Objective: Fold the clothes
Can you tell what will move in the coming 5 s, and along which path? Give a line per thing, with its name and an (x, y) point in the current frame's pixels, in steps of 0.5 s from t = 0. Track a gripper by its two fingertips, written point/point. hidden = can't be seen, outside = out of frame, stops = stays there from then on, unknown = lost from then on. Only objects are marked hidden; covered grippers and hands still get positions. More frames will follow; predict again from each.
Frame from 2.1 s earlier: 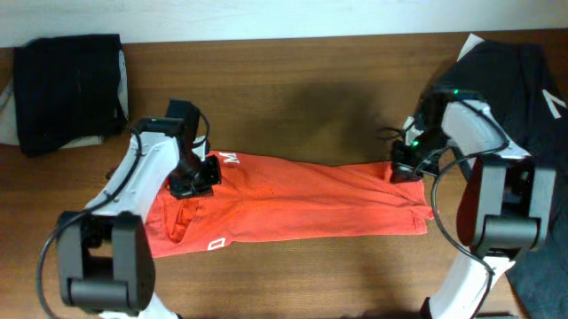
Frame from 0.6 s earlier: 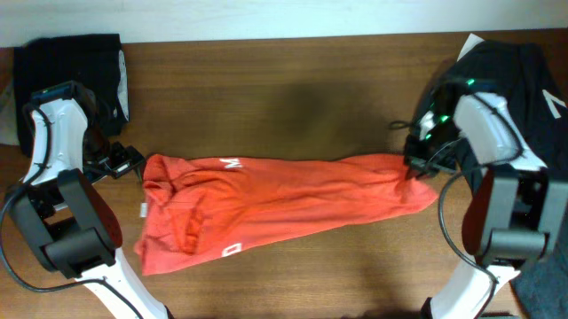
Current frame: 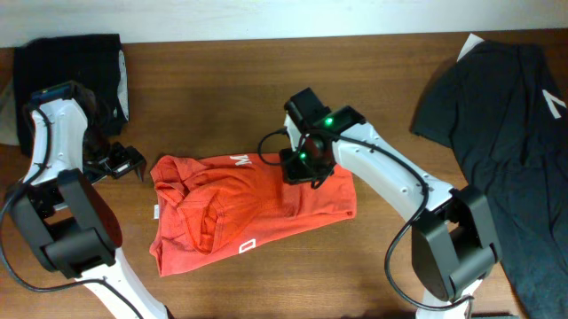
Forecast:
red t-shirt with white lettering: (248, 206) (248, 206) (248, 206) (248, 206) (248, 205) (250, 205) (252, 204) (235, 198) (218, 192) stops
robot's left gripper: (102, 204)/(140, 180) (102, 205)/(140, 180) (102, 204)/(140, 180) (104, 202)/(141, 177) (104, 202)/(142, 177) (153, 223)/(186, 200) (177, 222)/(201, 198) (135, 192)/(136, 191) (210, 163)/(212, 163) (245, 188)/(258, 187) (164, 153)/(204, 143)
robot's right gripper: (285, 180)/(295, 178) (300, 179)/(322, 181) (278, 162)/(278, 162) (284, 193)/(292, 192) (284, 215)/(284, 215) (405, 130)/(442, 148) (422, 130)/(458, 151) stops

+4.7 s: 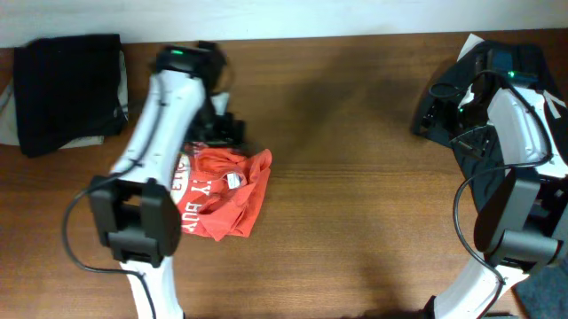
red t-shirt with white lettering: (219, 193) (219, 193) (219, 191) (222, 189) (226, 187) (228, 186) (228, 186) (228, 187) (229, 190) stops
robot's left gripper: (202, 157)/(245, 156) (188, 155)/(225, 151) (201, 163)/(216, 162) (233, 156)/(233, 156) (282, 157)/(309, 158) (211, 171)/(255, 173) (183, 183)/(228, 180) (222, 211)/(230, 211) (260, 223)/(272, 224) (267, 205)/(274, 207) (271, 177)/(272, 177)

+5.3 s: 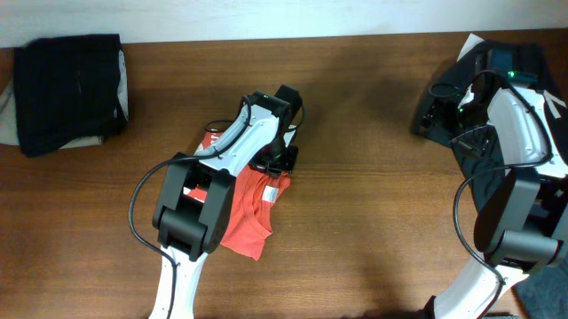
red t-shirt with white lettering: (230, 192) (231, 192) (231, 192) (231, 192) (226, 179) (215, 147) (204, 115) (92, 73) (54, 88) (49, 93) (49, 93)
robot's left gripper: (274, 173)/(275, 174) (257, 112)/(298, 122) (147, 125)/(187, 124) (149, 159)/(179, 158) (187, 175)/(209, 171) (215, 179)/(217, 179) (175, 101)/(177, 102) (59, 57)/(62, 56) outside/(13, 96) (11, 48)/(46, 32) (15, 50)/(49, 33)
robot's right gripper: (422, 130)/(458, 151) (422, 130)/(458, 151) (422, 130)/(458, 151) (422, 130)/(458, 151) (422, 130)/(458, 151) (422, 130)/(458, 151) (422, 130)/(458, 151) (422, 130)/(458, 151) (422, 130)/(458, 151) (412, 128)/(443, 153) (376, 148)/(419, 162)

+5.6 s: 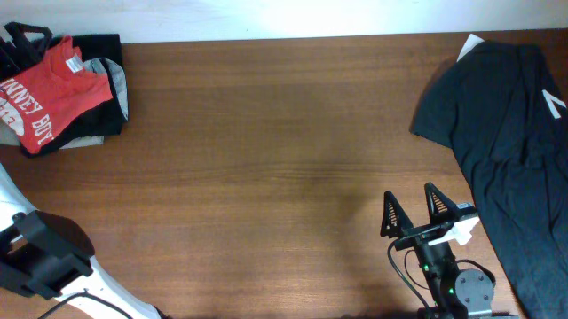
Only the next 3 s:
robot's left gripper: (16, 50)/(49, 33) (16, 50)/(49, 33) (16, 50)/(49, 33) (240, 4)/(287, 35) (180, 135)/(230, 153) (135, 196)/(187, 197) (125, 209)/(174, 201)

